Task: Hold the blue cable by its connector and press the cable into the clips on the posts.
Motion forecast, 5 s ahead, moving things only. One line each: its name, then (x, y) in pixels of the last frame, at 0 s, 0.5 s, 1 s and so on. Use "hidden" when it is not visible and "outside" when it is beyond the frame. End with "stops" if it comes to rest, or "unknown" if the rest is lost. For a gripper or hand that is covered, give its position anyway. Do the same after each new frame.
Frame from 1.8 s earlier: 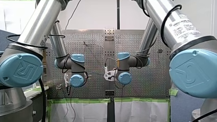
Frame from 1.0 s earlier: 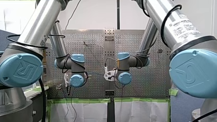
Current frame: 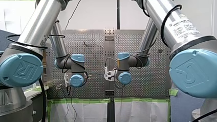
blue cable: (76, 93) (76, 93) (76, 93) (76, 93) (76, 93) (75, 96) (75, 97) (75, 96) (75, 96) (74, 93) (75, 88)
robot's left gripper: (85, 74) (85, 74) (85, 74) (85, 74) (85, 74) (82, 82) (82, 83) (82, 83) (80, 81) (79, 77) (80, 69)
robot's right gripper: (116, 72) (116, 72) (116, 72) (116, 72) (116, 72) (117, 81) (117, 82) (117, 82) (116, 77) (113, 69) (112, 63)

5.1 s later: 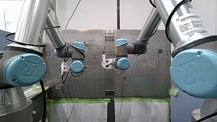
blue cable: (75, 88) (75, 84) (74, 80) (72, 76) (71, 77) (72, 79) (70, 80) (69, 80) (71, 80) stops
robot's left gripper: (81, 67) (83, 57) (83, 45) (82, 32) (82, 36) (81, 44) (79, 47) (76, 49) (76, 44) (77, 46) (78, 45)
robot's right gripper: (112, 63) (112, 63) (110, 59) (108, 54) (106, 47) (104, 44) (103, 44) (104, 42) (103, 44) stops

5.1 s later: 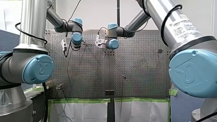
blue cable: (72, 81) (73, 81) (72, 81) (73, 80) (73, 80) (74, 79) (74, 79) (76, 81) stops
robot's left gripper: (78, 45) (79, 44) (78, 45) (78, 44) (79, 43) (79, 44) (79, 44) (80, 47) (81, 52) (78, 51) (78, 47)

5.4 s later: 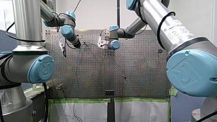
robot's left gripper: (79, 45) (80, 45) (82, 45) (82, 45) (82, 45) (82, 41) (83, 41) (83, 41) (83, 40) (88, 39) (91, 38)
robot's right gripper: (105, 46) (105, 46) (105, 46) (105, 46) (105, 46) (105, 46) (105, 46) (106, 48) (108, 49) stops

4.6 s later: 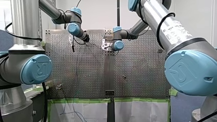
blue cable: (78, 80) (78, 80) (78, 80) (78, 80) (78, 80) (78, 80) (78, 80) (78, 80) (79, 79) (79, 76) (79, 73)
robot's left gripper: (88, 39) (91, 39) (92, 43) (93, 42) (92, 45) (93, 43) (92, 42) (92, 42) (93, 42) (94, 41) (98, 45)
robot's right gripper: (109, 49) (109, 49) (109, 49) (109, 49) (109, 49) (109, 49) (109, 49) (108, 49) (109, 50) (112, 52) (116, 57)

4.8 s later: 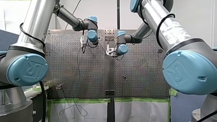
blue cable: (79, 74) (78, 71) (78, 70) (79, 69) stops
robot's left gripper: (96, 42) (101, 50) (105, 54) (108, 59) (113, 64) (117, 69) (119, 68) (119, 73) (118, 78) (118, 81) (118, 82)
robot's right gripper: (114, 55) (118, 61) (121, 60) (125, 65) (129, 68) (132, 73) (133, 74) (134, 76) (135, 77) (136, 78) (138, 78)

